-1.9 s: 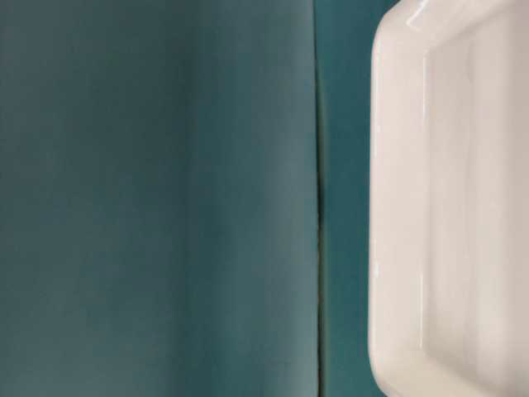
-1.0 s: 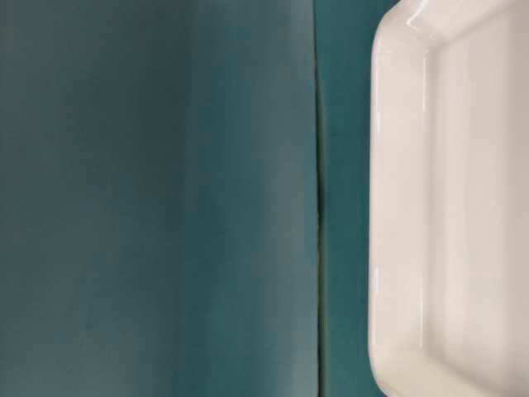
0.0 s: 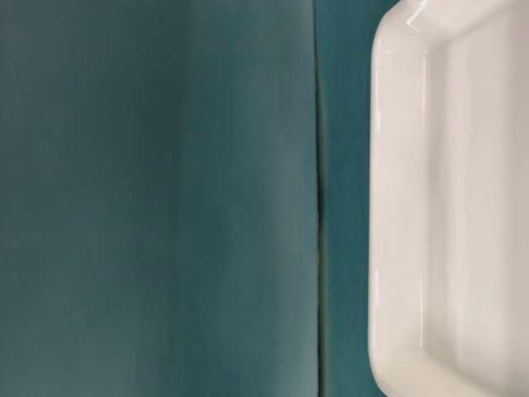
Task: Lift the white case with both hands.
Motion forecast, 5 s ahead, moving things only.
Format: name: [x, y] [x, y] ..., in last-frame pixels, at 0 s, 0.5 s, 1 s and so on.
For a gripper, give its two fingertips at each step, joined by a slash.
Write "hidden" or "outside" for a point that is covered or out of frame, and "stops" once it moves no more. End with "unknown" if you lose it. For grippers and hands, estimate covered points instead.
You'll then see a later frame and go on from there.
white plastic case: [468, 197] [468, 197] [468, 197] [468, 197] [468, 197] [468, 197] [466, 197] [463, 198] [443, 197] [399, 194] [295, 186]
left gripper: outside outside outside outside [388, 395]/[397, 395] [398, 390]/[399, 395] [405, 387]/[401, 395] outside outside outside [242, 395]/[240, 395]

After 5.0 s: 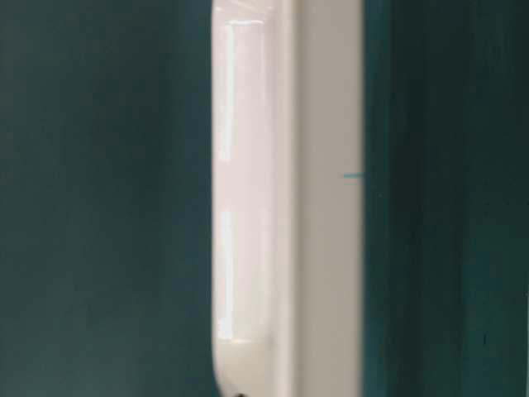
white plastic case: [289, 185] [200, 190] [53, 184] [0, 178] hidden hidden [0, 178] [122, 180] [260, 182] [368, 194] [435, 194]
left gripper: [242, 395]/[240, 395] outside outside outside outside outside outside outside [214, 387]/[215, 395] outside outside

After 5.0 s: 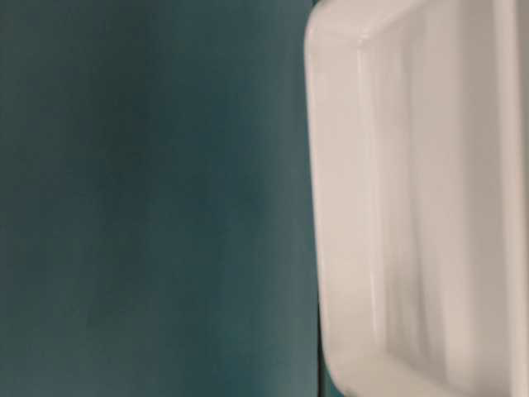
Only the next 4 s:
white plastic case: [434, 194] [452, 195] [462, 196] [469, 198] stops

